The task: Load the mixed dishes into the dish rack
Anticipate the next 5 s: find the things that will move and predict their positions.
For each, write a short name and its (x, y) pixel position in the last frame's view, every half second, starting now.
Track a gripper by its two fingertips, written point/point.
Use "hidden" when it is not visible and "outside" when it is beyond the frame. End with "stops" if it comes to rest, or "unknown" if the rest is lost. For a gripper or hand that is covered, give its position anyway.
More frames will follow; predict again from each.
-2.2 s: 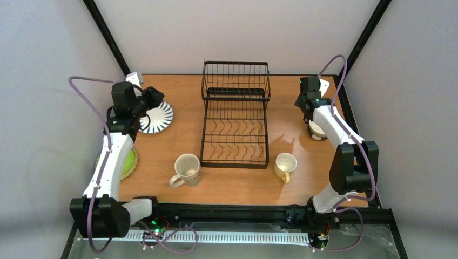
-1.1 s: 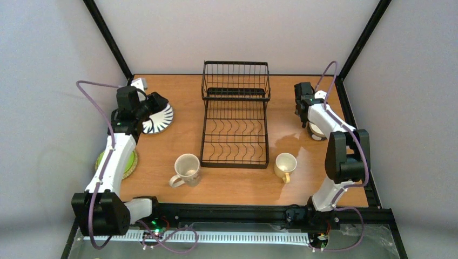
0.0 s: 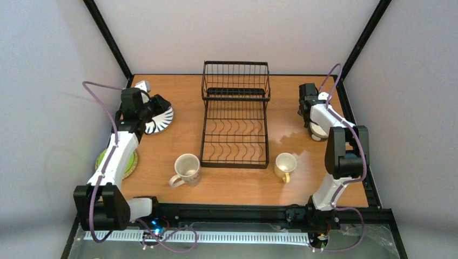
dark bowl with white interior: (321, 128) (322, 129) (322, 129) (322, 129) (322, 129) (322, 128) (319, 122) (316, 113) (313, 103) stops
right gripper: (305, 121)/(313, 123) (308, 122)/(314, 125) (309, 122)/(313, 125) (309, 122)/(313, 125) (309, 122)/(313, 125) (309, 121)/(313, 124) (307, 115)/(311, 118) (303, 106)/(308, 109) (301, 96)/(305, 99) (297, 92)/(303, 96) (292, 88)/(300, 93)

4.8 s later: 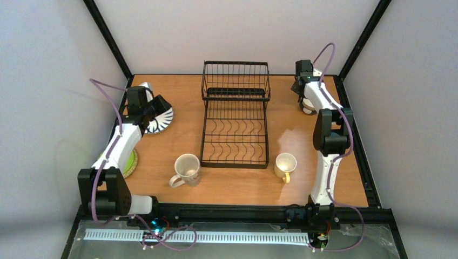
left gripper: (172, 105)/(168, 110) (168, 105)/(164, 110) (163, 110)/(160, 116) (160, 119)/(157, 125) (161, 131)/(156, 139) (168, 145)/(163, 153) (171, 145)/(165, 153) (175, 147)/(170, 152) (175, 150)/(171, 154) (171, 134)/(168, 138) (185, 116)/(184, 120)
right gripper: (292, 89)/(301, 95) (292, 85)/(299, 90) (290, 80)/(297, 85) (287, 78)/(293, 83) (286, 77)/(292, 82) (285, 79)/(290, 83) (282, 81)/(288, 85) (283, 83)/(288, 86) (283, 81)/(288, 85) (283, 76)/(288, 80) (283, 76)/(288, 80)

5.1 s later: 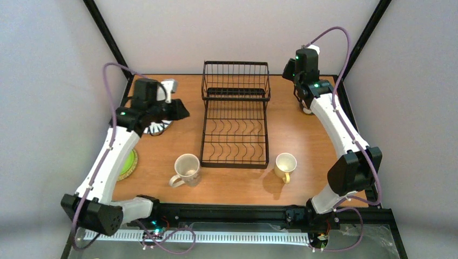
tall patterned cream mug: (187, 170) (187, 170) (187, 170) (187, 170) (187, 170) (187, 170) (188, 171) (190, 173) (198, 175) (201, 162) (210, 137)
left gripper: (189, 112)/(188, 117) (188, 136)/(186, 140) (182, 136)/(180, 141) (173, 124)/(170, 132) (166, 126)/(164, 135) (166, 129)/(164, 138) (166, 131)/(165, 140) (167, 134)/(166, 143) (168, 136)/(166, 145) (167, 129)/(162, 138) (175, 127)/(170, 134)
right gripper: (283, 76)/(288, 80) (283, 76)/(288, 80) (261, 84)/(265, 90) (217, 111)/(221, 121) (194, 146)/(201, 156) (191, 159)/(199, 168) (191, 163)/(199, 171) (194, 166)/(200, 172) (202, 170)/(208, 175) (211, 161)/(217, 167) (221, 129)/(229, 134)

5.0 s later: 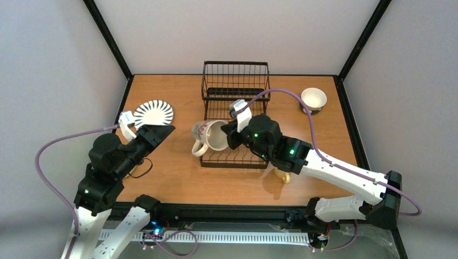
tall patterned cream mug: (210, 137) (209, 122) (206, 116) (207, 116) (206, 112) (204, 111) (201, 110) (199, 108) (197, 106) stops
left gripper: (175, 127)/(170, 134) (184, 126)/(179, 133) (193, 126)/(188, 134) (199, 124)/(193, 133) (203, 122)/(196, 131) (205, 122)/(198, 131) (208, 121)/(200, 131) (207, 119)/(199, 130) (206, 117)/(198, 129) stops
right gripper: (221, 129)/(229, 134) (221, 114)/(228, 116) (218, 109)/(225, 106) (219, 110)/(225, 105) (220, 107)/(224, 102) (219, 107)/(223, 102) (218, 107)/(222, 102) (217, 106)/(220, 100) (216, 103)/(219, 97) (213, 98)/(217, 92) (214, 99)/(217, 92)

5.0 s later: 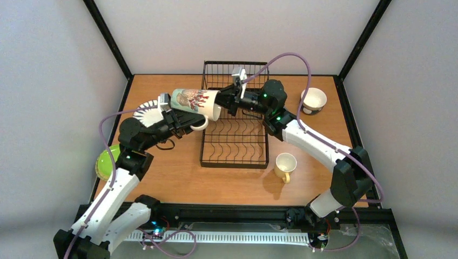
tall patterned cream mug: (196, 105) (195, 104) (195, 107) (196, 109) (192, 106) (187, 105) (192, 109) (206, 113) (220, 117) (224, 127) (223, 128)
left gripper: (205, 117)/(195, 129) (205, 119)/(197, 128) (206, 122)/(198, 129) (207, 125)/(200, 131) (203, 122)/(197, 128) (199, 120)/(194, 126) (200, 124)/(195, 130) (209, 128)/(205, 134) (219, 131)/(214, 138) (222, 141)/(217, 147) (224, 142)/(219, 147)
right gripper: (214, 99)/(217, 92) (213, 97)/(215, 90) (214, 100)/(216, 93) (215, 103)/(217, 97) (214, 107)/(216, 98) (223, 104)/(226, 96) (240, 90)/(238, 82) (243, 84)/(241, 76) (246, 78)/(244, 69) (249, 76)/(247, 67) (251, 75)/(249, 66)

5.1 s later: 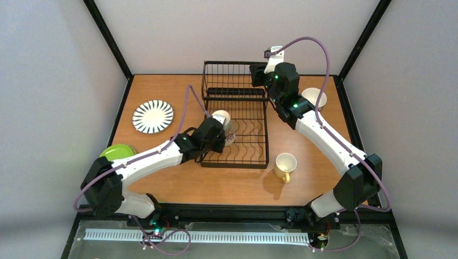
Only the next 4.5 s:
tall patterned cream mug: (223, 129) (223, 127) (222, 125) (221, 122) (223, 116) (221, 113) (220, 109) stops
left gripper: (225, 142)/(219, 147) (225, 139)/(219, 144) (225, 137)/(219, 141) (226, 133)/(219, 136) (228, 125)/(222, 128) (227, 122)/(221, 125) (226, 119)/(219, 122) (226, 118)/(218, 120) (227, 120)/(217, 121) (229, 124)/(217, 123)

